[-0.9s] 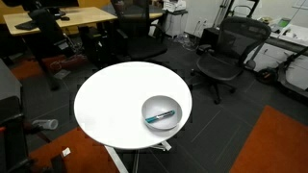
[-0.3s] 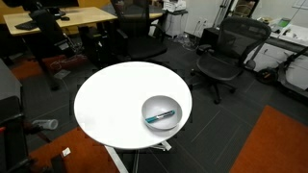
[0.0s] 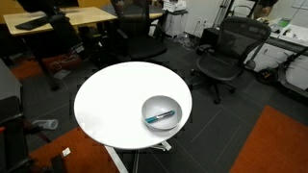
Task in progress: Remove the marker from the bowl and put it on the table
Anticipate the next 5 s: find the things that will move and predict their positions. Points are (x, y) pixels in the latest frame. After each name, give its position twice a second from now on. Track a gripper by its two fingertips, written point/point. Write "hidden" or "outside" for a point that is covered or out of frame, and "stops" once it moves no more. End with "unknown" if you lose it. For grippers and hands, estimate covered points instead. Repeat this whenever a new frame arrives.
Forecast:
teal marker: (160, 116) (160, 116) (160, 116) (160, 116) (160, 116) (160, 116) (160, 116) (161, 116) (160, 104) (148, 88) (127, 83)
gripper: (87, 57)/(79, 46) (127, 76)/(117, 62) (152, 92)/(141, 78) (161, 108)/(151, 93) (166, 118)/(156, 103) (169, 122)/(159, 107) (169, 121)/(162, 112) (167, 119)/(165, 116) (172, 106)/(170, 103) (157, 87)/(155, 85) (132, 81)/(130, 79)

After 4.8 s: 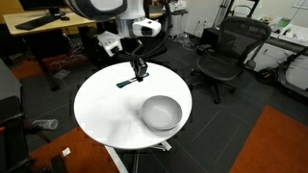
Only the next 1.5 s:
teal marker: (133, 80) (117, 86) (116, 90) (116, 93)
gripper: (141, 81)/(139, 79) (124, 86)/(123, 84) (121, 90)/(119, 88) (121, 93)/(119, 91)

